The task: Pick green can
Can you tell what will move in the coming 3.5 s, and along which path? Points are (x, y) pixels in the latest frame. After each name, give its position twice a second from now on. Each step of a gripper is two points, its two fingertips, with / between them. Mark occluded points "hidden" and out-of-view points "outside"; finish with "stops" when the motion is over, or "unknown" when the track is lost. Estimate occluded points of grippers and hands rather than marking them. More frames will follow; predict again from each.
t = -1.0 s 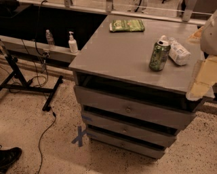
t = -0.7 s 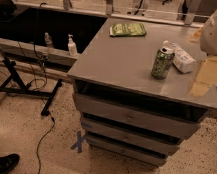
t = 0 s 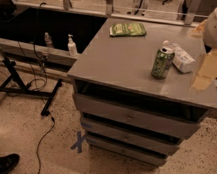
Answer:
green can: (163, 63) (163, 63) (163, 63) (163, 63) (163, 63) (163, 63) (163, 63) (162, 59)
robot gripper: (196, 91)/(190, 35) (190, 84)/(190, 34) (184, 76)/(190, 33) (178, 71)/(187, 35) (173, 72)/(181, 42) (166, 72)/(174, 49) (157, 67)/(167, 52) (157, 61)/(165, 50)

